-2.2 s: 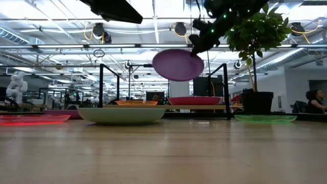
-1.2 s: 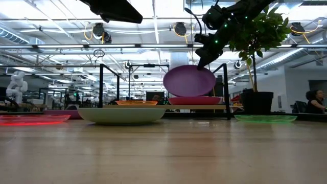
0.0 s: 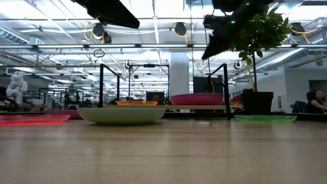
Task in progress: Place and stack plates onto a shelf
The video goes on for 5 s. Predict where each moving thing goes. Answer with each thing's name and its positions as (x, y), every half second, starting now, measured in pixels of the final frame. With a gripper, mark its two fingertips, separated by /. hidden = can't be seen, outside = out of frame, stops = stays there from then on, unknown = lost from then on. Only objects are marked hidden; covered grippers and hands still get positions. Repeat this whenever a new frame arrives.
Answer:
robot's left gripper: (139, 27)/(139, 25) (140, 26)/(140, 23) (144, 17)/(145, 14) (144, 18)/(144, 15) (144, 18)/(144, 16) (143, 19)/(144, 17) (137, 30)/(137, 29) (119, 48)/(119, 46) (74, 70)/(74, 69) (50, 80)/(49, 80) (28, 96)/(28, 98)
robot's right gripper: (203, 61)/(204, 62) (230, 56)/(231, 56) (235, 81)/(235, 81) (229, 93)/(229, 93) (223, 102)/(223, 102) (221, 102)/(221, 102) (237, 108)/(237, 108) (251, 100)/(251, 100) (251, 93)/(251, 93) (257, 96)/(257, 96) (252, 87)/(252, 87)

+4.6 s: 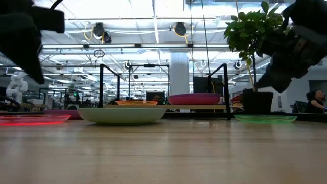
translucent pink plate: (31, 120) (31, 120) (31, 120) (31, 120) (31, 120) (31, 120) (31, 120) (30, 120) (28, 118) (37, 99) (67, 72)
robot's left gripper: (43, 85)/(43, 85) (30, 94)/(31, 97) (26, 107)/(24, 113) (3, 111)/(1, 118) (8, 115)/outside (7, 115)/outside (7, 116)/outside outside outside (15, 97)/(14, 97) (47, 62)/(47, 62)
robot's right gripper: (255, 90)/(255, 90) (251, 90)/(251, 90) (249, 91)/(249, 91) (249, 91)/(249, 91) (247, 89)/(247, 89) (249, 89)/(249, 89) stops

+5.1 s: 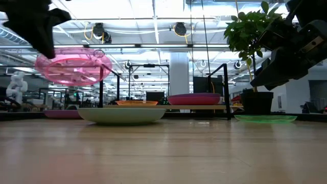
translucent pink plate: (74, 66) (109, 58) (144, 50) (145, 53) (144, 67) (142, 79) (140, 87) (138, 93) (137, 99) (137, 102) (137, 102)
robot's left gripper: (54, 59)/(54, 59) (102, 56)/(102, 56) (134, 49)/(134, 49) (138, 53)/(138, 53) (141, 66)/(141, 66) (139, 78)/(139, 78) (134, 85)/(134, 85) (134, 91)/(134, 91) (132, 90)/(132, 92) (135, 90)/(135, 91) (133, 84)/(131, 85)

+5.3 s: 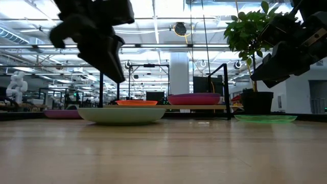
pale green plate: (122, 116) (122, 116) (122, 116) (125, 109) (144, 90) (151, 96) (154, 98) (158, 99) (161, 92) (168, 80) (175, 69)
robot's left gripper: (123, 82)/(120, 83) (109, 95)/(99, 102) (106, 113)/(99, 121) (104, 112)/(103, 112) (118, 97)/(118, 97) (121, 100)/(121, 100) (122, 100)/(121, 101) (130, 96)/(128, 97) (150, 75)/(145, 84) (149, 32)/(155, 40) (144, 16)/(154, 17)
robot's right gripper: (250, 83)/(250, 83) (250, 83)/(250, 83) (251, 85)/(251, 85) (249, 69)/(249, 69) (240, 69)/(240, 69) (207, 82)/(203, 80) (195, 106)/(189, 99) (196, 114)/(195, 113) (194, 109)/(194, 109) (209, 80)/(208, 80) (190, 65)/(190, 65)

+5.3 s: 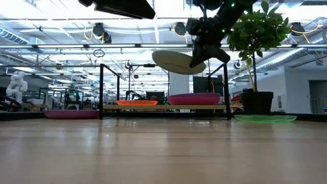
pale green plate: (179, 62) (185, 76) (190, 80) (194, 83) (195, 84) (195, 87) (193, 89) (193, 93) stops
robot's left gripper: (143, 16)/(154, 16) (144, 17)/(154, 16) (144, 18)/(154, 17) (145, 19)/(155, 17) (145, 19)/(155, 17) (146, 20)/(156, 18) (146, 20)/(156, 19) (145, 25)/(155, 23) (146, 28)/(155, 24) (148, 32)/(158, 28) (150, 36)/(159, 30)
robot's right gripper: (190, 69)/(190, 68) (194, 82)/(194, 82) (197, 84)/(197, 84) (201, 86)/(201, 86) (203, 90)/(202, 90) (203, 90)/(203, 90) (202, 90)/(201, 88) (200, 76)/(199, 73) (231, 71)/(228, 69) (258, 93)/(254, 90) (260, 110)/(257, 106)

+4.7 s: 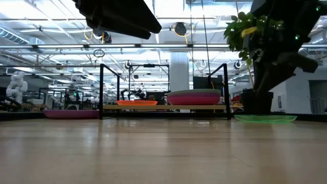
robot's right gripper: (258, 97)/(254, 94) (264, 117)/(261, 113) (263, 121)/(261, 118) (261, 121)/(259, 119) (261, 122)/(259, 120) (257, 121)/(255, 118) (244, 94)/(242, 93) (259, 91)/(258, 90) (262, 108)/(261, 107) (263, 121)/(262, 117) (263, 124)/(262, 123)

